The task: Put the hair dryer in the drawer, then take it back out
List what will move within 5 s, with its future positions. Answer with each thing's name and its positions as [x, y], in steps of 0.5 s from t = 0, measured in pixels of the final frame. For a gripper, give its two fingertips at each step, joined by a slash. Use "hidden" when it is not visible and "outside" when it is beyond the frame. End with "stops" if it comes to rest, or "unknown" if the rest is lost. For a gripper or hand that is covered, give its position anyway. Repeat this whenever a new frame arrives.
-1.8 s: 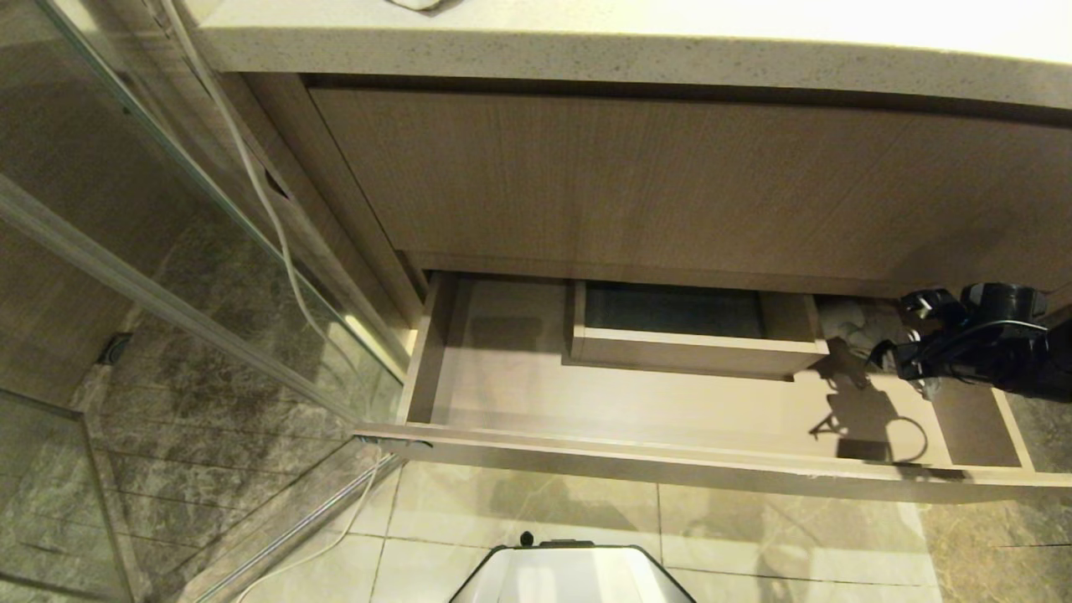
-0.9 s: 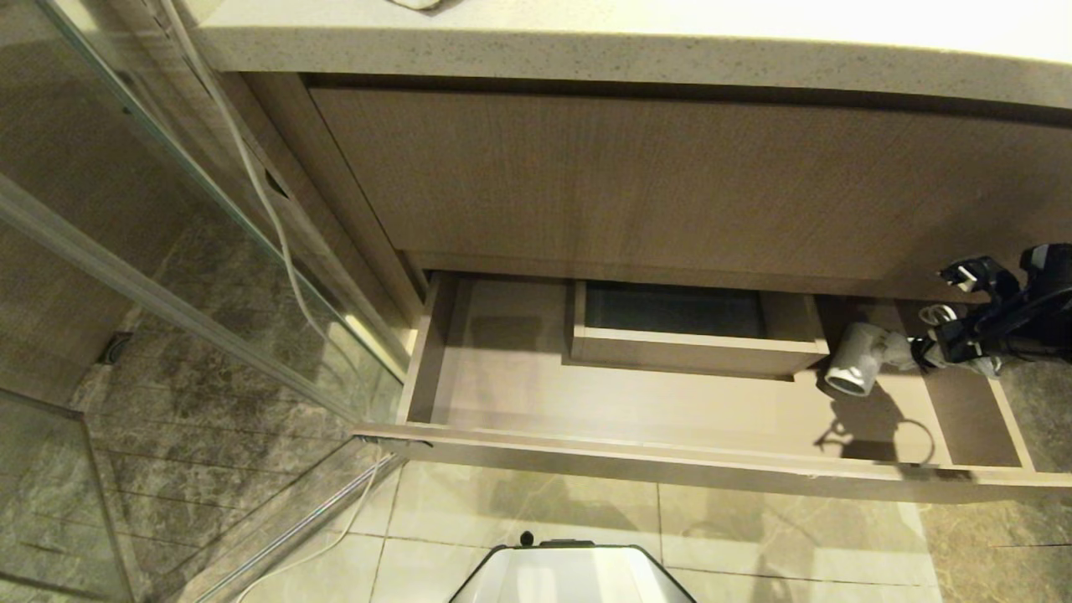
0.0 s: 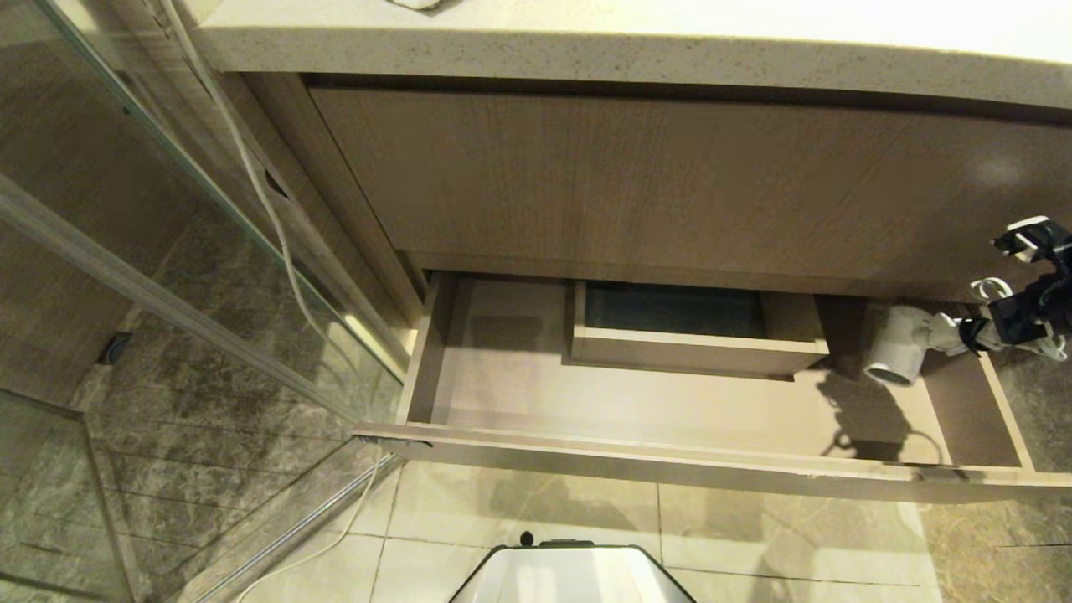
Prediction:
white hair dryer: [925, 340] [940, 340] [954, 346] [970, 337] [990, 342] [1011, 373] [1031, 405] [1037, 414] [1027, 396] [1029, 393] [1034, 411]
wooden drawer: [707, 387] [707, 387] [707, 387] [707, 387] [705, 389] [700, 394] [695, 400] [689, 408] [682, 417] [677, 423] [677, 429]
robot's right gripper: [995, 307]/[1010, 303] [1033, 284]/[1049, 278] [1064, 275]/outside outside outside outside outside outside outside outside outside

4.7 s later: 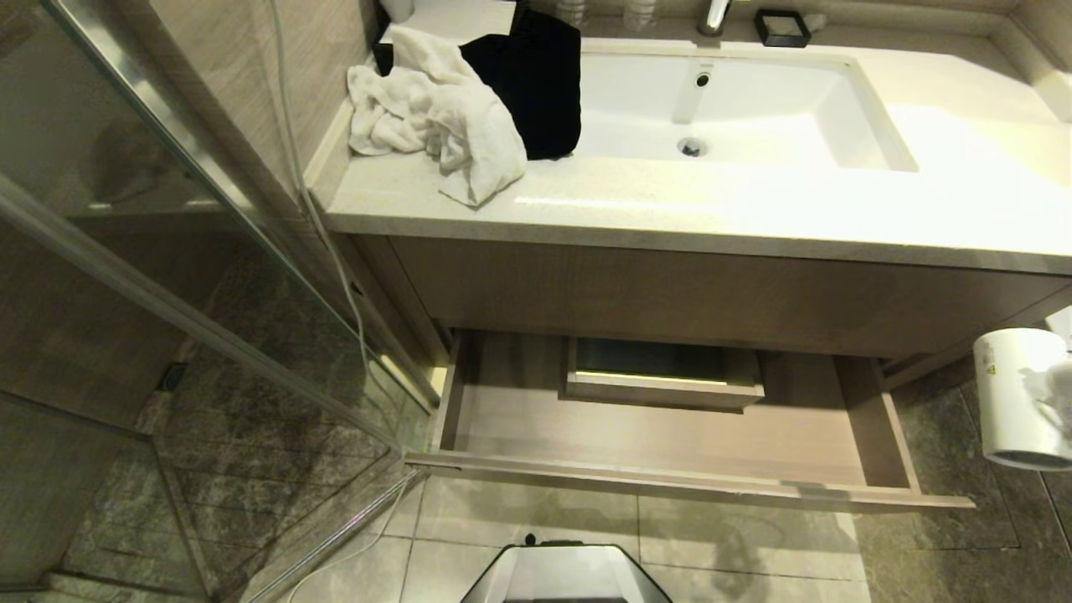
white hair dryer: [1034, 397] [1034, 414] [1043, 373] [1029, 373] [1034, 397] [1030, 340] [1029, 287] [1027, 235] [1022, 213] [1005, 209] [1000, 220]
wooden drawer: [677, 424] [677, 432] [682, 449] [685, 482] [688, 499] [690, 514] stops

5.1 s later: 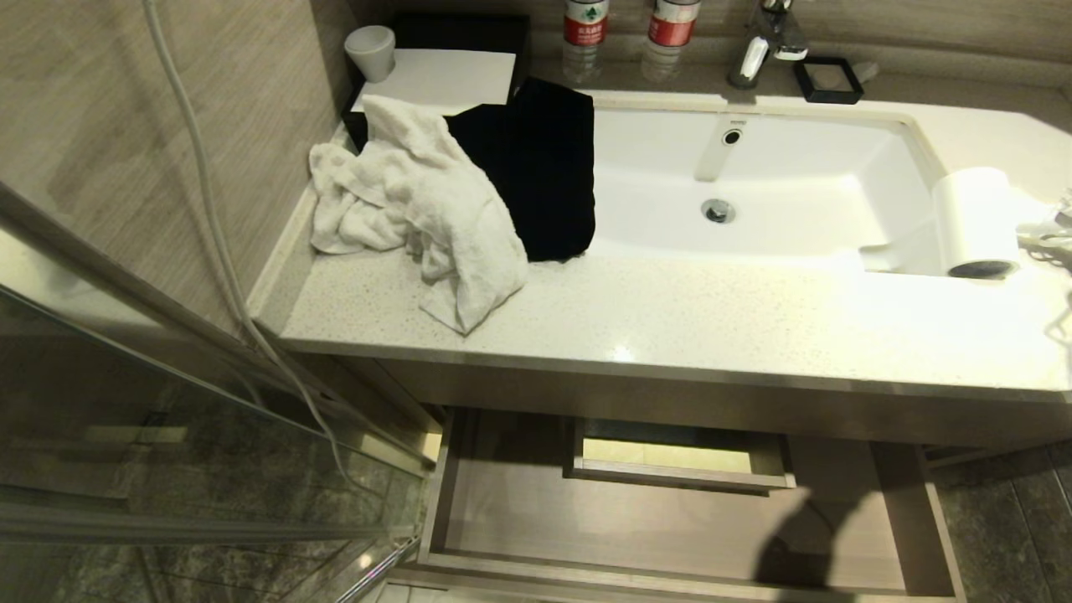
white hair dryer: [1000, 224] [1039, 223] [1040, 222] [1037, 222] [1035, 221] [1035, 221] [1016, 195] [989, 161] [958, 126] [965, 103] [983, 72]
wooden drawer: [690, 514] [690, 514] [690, 514] [690, 514] [690, 514] [690, 514] [686, 488] [681, 451] [673, 415] [676, 403] [681, 393]

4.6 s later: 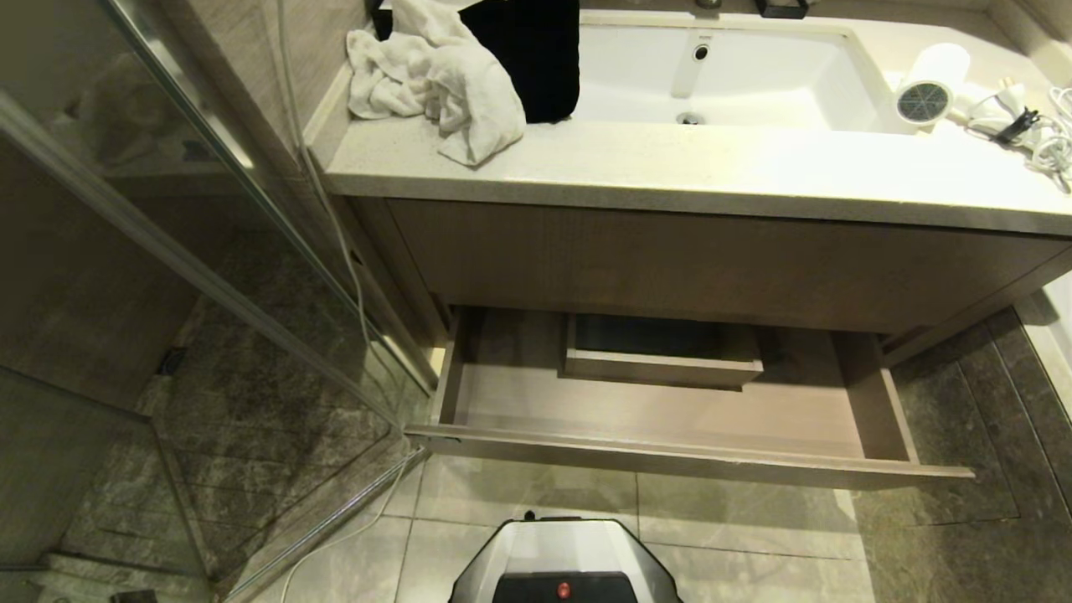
white hair dryer: [967, 99] [987, 65] [1008, 31] [1025, 3] hidden hidden hidden hidden hidden hidden hidden
wooden drawer: [677, 400] [683, 391] [689, 382] [696, 375] [708, 378] [725, 387] [731, 386] [737, 385] [737, 385] [737, 385] [724, 352]
robot's right gripper: outside outside outside outside outside outside outside outside outside outside [1051, 427]/[1054, 426]

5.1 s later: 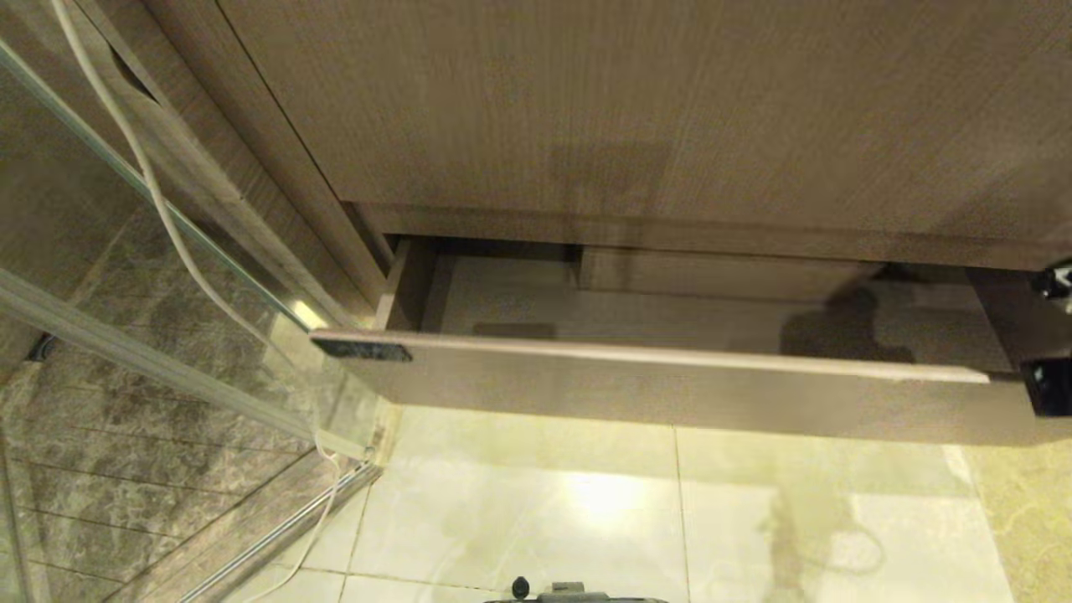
wooden drawer: [722, 347] [714, 292] stops
robot's right gripper: [1033, 390]/[1036, 390] [1070, 385]/outside outside outside outside outside outside stops

